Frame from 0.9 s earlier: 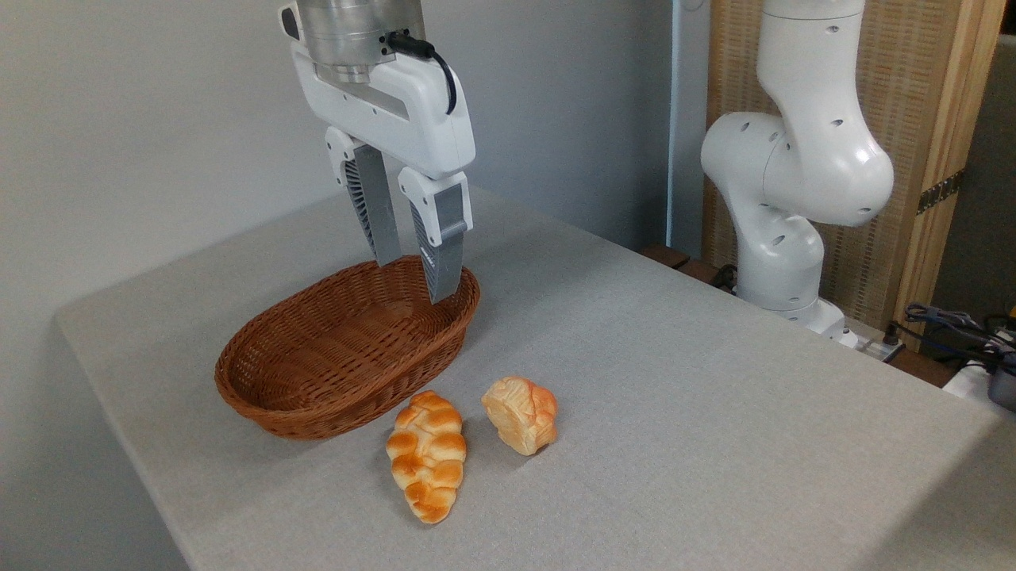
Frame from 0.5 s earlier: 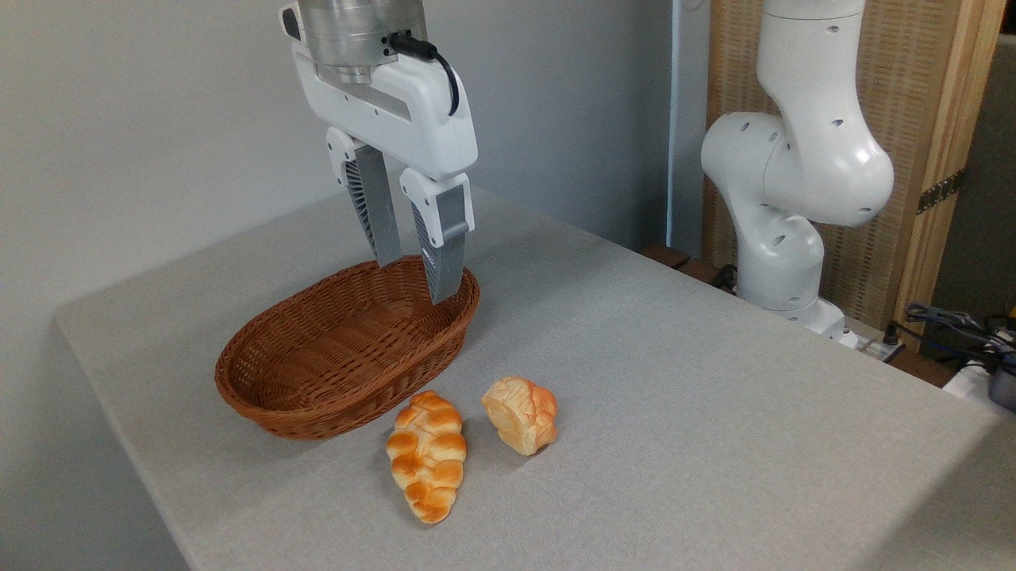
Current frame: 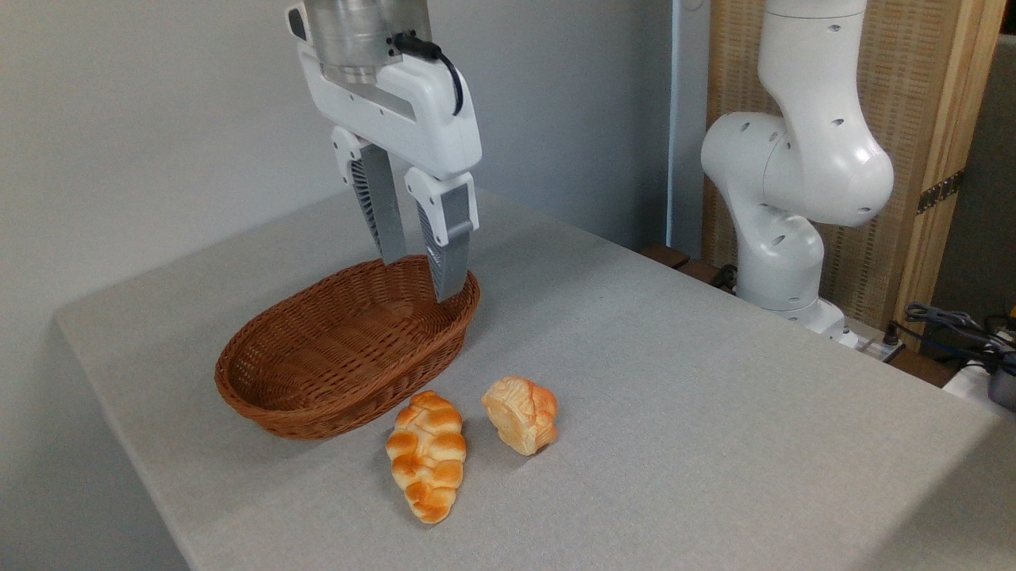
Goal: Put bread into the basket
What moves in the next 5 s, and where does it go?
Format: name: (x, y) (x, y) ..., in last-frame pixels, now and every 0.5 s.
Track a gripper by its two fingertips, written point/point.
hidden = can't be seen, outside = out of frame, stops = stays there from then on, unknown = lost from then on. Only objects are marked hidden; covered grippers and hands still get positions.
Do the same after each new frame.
braided bread loaf: (427, 455) (427, 455) (427, 455) (427, 455) (427, 454) (399, 428) (372, 402) (347, 380) (335, 375) (322, 370) (313, 366)
robot gripper: (387, 265)/(440, 303) (411, 336)/(497, 349) (391, 401)/(483, 404) (379, 443)/(467, 447) (378, 454)/(460, 458) (359, 420)/(427, 428) (340, 386)/(393, 398) (323, 354)/(365, 371) (311, 334)/(355, 356) (299, 314)/(346, 341) (289, 298)/(338, 328)

